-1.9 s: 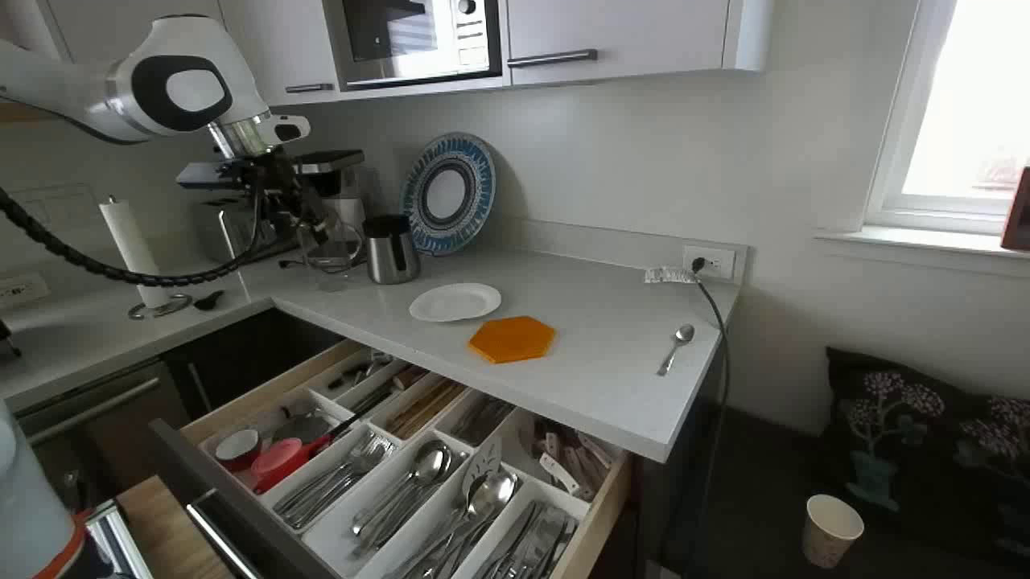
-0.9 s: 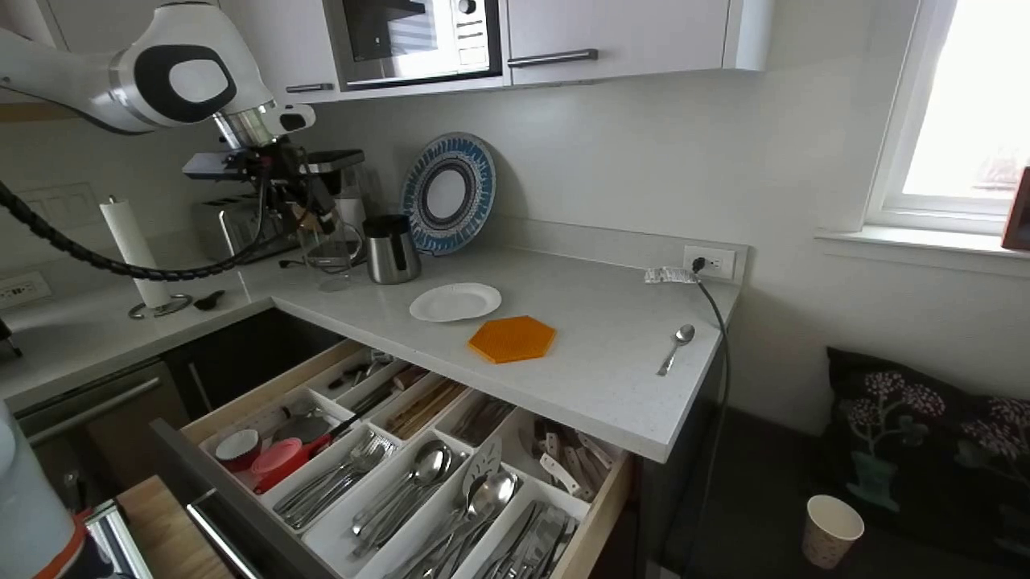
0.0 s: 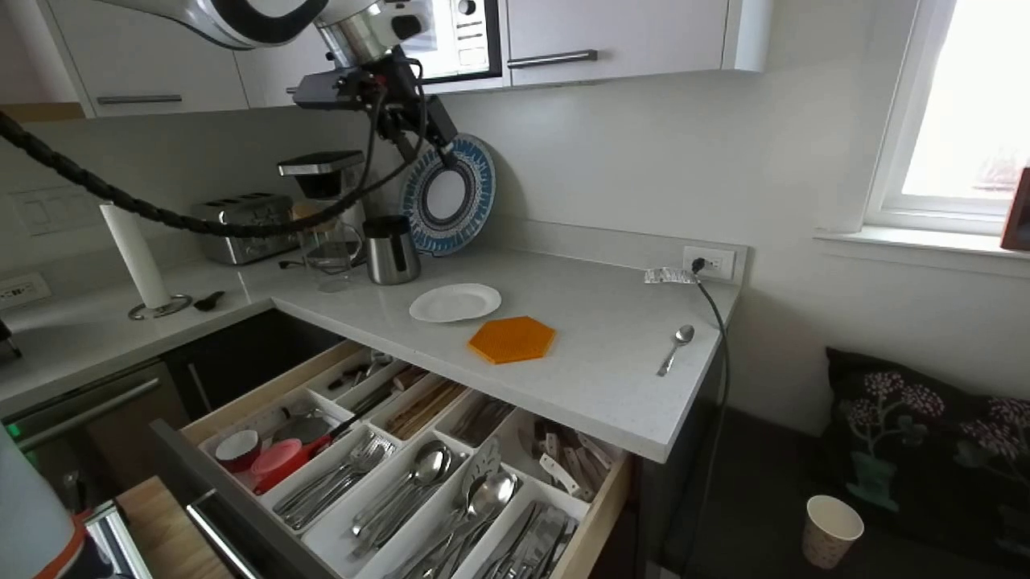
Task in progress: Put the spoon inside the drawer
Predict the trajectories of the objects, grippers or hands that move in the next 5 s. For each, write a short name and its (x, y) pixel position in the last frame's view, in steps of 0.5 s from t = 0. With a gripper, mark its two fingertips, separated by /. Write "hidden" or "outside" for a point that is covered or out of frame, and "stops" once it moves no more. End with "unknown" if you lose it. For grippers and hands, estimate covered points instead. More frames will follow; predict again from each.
gripper: (450, 165)/(414, 162) (543, 189)/(499, 186) (623, 215)/(572, 212) (636, 217)/(584, 215) (634, 246)/(583, 241) (679, 295)/(626, 287) (696, 333)/(644, 322) (693, 338)/(645, 329) (697, 349)/(650, 339) stops

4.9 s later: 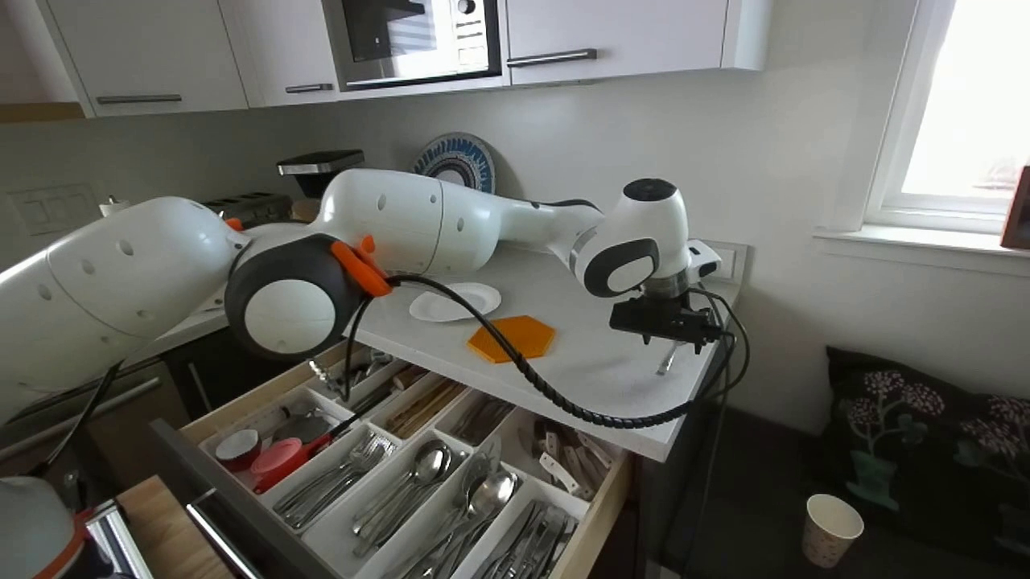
small silver spoon: (676, 347) (676, 347) (676, 347) (677, 349) (678, 351) (680, 353) (686, 359) (683, 363) (667, 361) (619, 375) (553, 403)
gripper: (698, 352)/(651, 344) (694, 350)/(651, 344) (698, 348)/(662, 342) (693, 355)/(666, 349) (681, 353)/(677, 352) (685, 359)/(680, 357) (688, 367)/(684, 366) (685, 361)/(680, 361) (668, 371)/(664, 370) (624, 383)/(620, 382) (553, 397)/(549, 395)

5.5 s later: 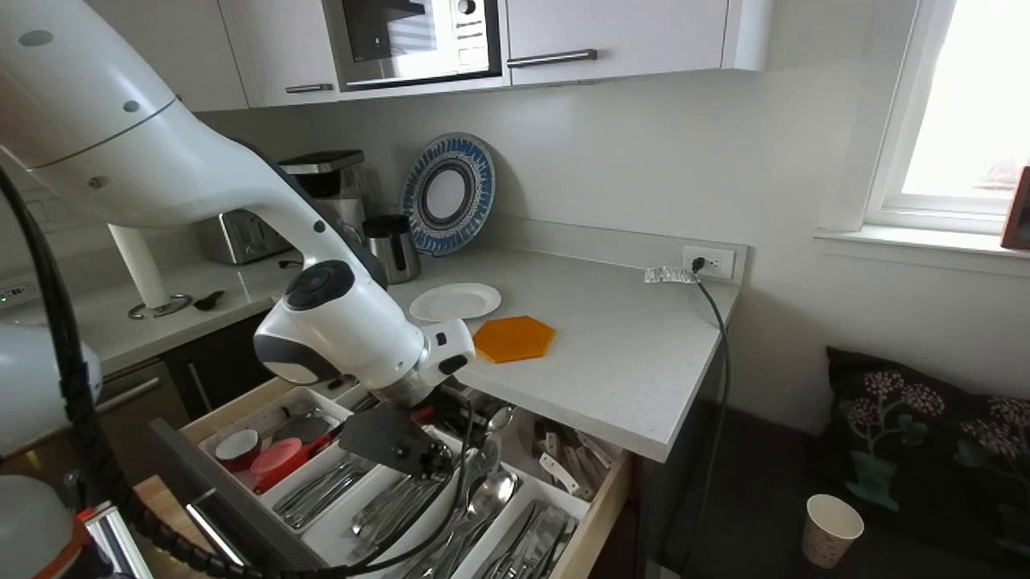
small silver spoon: (483, 437) (472, 442) (457, 439) (453, 435) (473, 434) (488, 425) hidden hidden hidden hidden (478, 426)
gripper: (482, 443)/(478, 442) (470, 452)/(466, 451) (452, 451)/(448, 450) (439, 455)/(434, 454) (460, 453)/(455, 453) (477, 431)/(473, 431) (485, 422)/(481, 422) (486, 421)/(478, 422) (494, 424)/(464, 422) (488, 429)/(448, 424) (479, 441)/(437, 435)

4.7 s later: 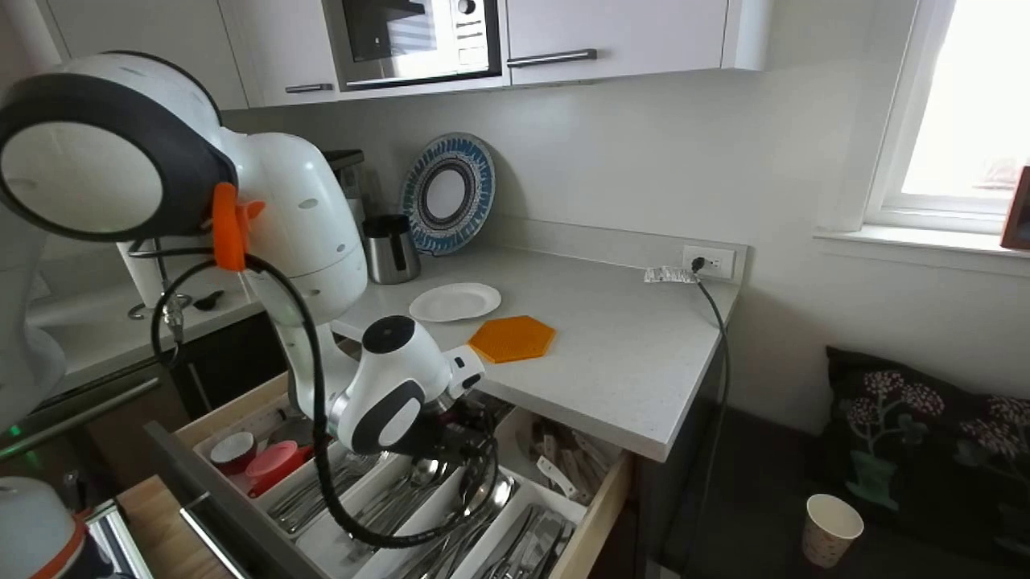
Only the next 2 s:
gripper: (486, 434)/(445, 428) (471, 444)/(429, 437) (453, 444)/(412, 435) (458, 434)/(419, 421) (444, 441)/(406, 429)

